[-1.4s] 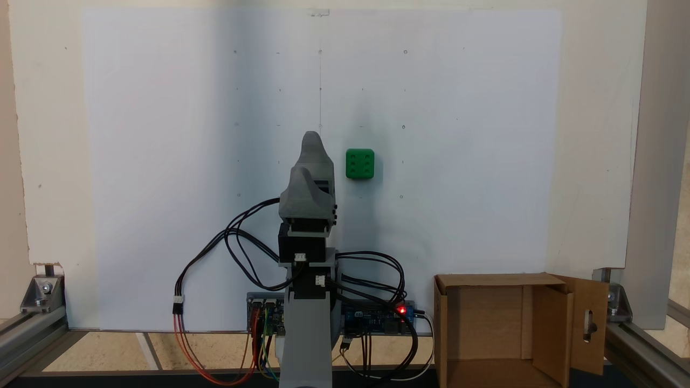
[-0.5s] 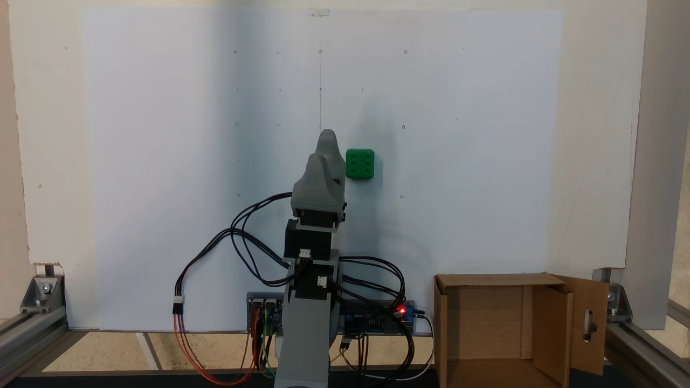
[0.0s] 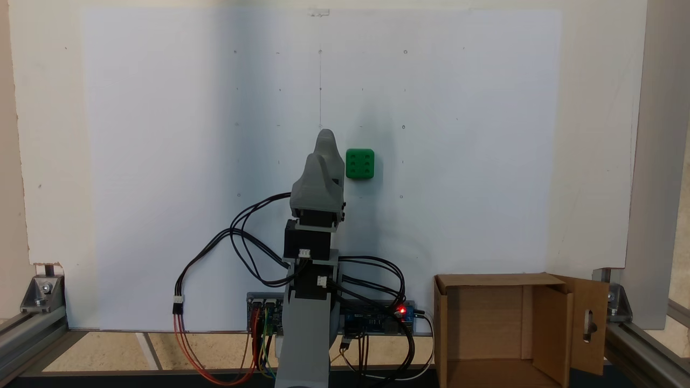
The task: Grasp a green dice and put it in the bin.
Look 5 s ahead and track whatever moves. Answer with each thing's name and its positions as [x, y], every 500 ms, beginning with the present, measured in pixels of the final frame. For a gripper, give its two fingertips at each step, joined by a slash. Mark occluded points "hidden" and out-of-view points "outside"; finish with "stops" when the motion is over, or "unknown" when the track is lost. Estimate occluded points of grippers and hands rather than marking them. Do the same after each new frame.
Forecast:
grey robot gripper: [326, 131]/[315, 155] [325, 127]/[313, 145] [324, 122]/[312, 135] [325, 136]/[317, 134] [328, 164]/[326, 141] [331, 187]/[335, 146] [339, 187]/[342, 146] [347, 188]/[349, 145] [350, 190]/[351, 144] [354, 183]/[355, 137] [358, 179]/[359, 131]

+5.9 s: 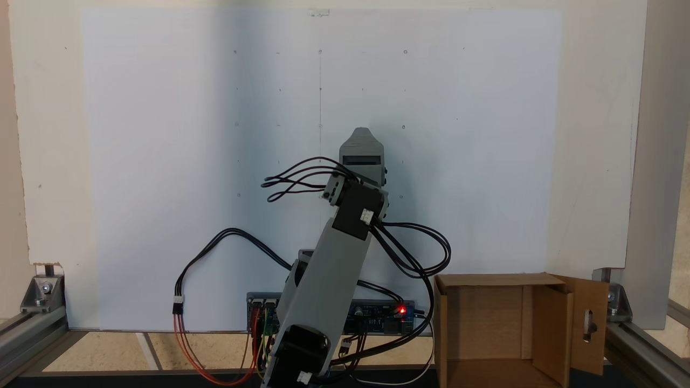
green dice: hidden hidden hidden hidden hidden hidden [415, 195] [451, 240] [486, 285] [508, 312] [508, 312]
grey robot gripper: [360, 179]/[362, 129] [360, 179]/[362, 131] [360, 180]/[362, 133] [361, 180]/[363, 141] [365, 183]/[369, 152] [387, 195]/[396, 166] [409, 208]/[424, 181] [446, 254]/[457, 229] [483, 301]/[491, 276] [480, 295]/[485, 273] [416, 210]/[418, 193]

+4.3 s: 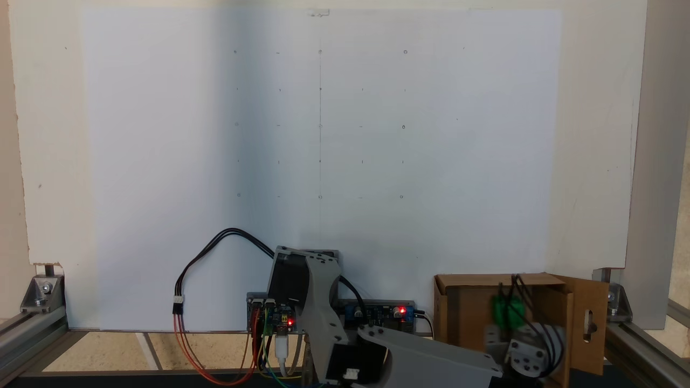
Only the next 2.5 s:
grey robot gripper: [506, 329]/[511, 305] [441, 244]/[445, 225] [377, 159]/[379, 146] [325, 96]/[325, 88] [320, 117]/[320, 114] [320, 128]/[320, 133]

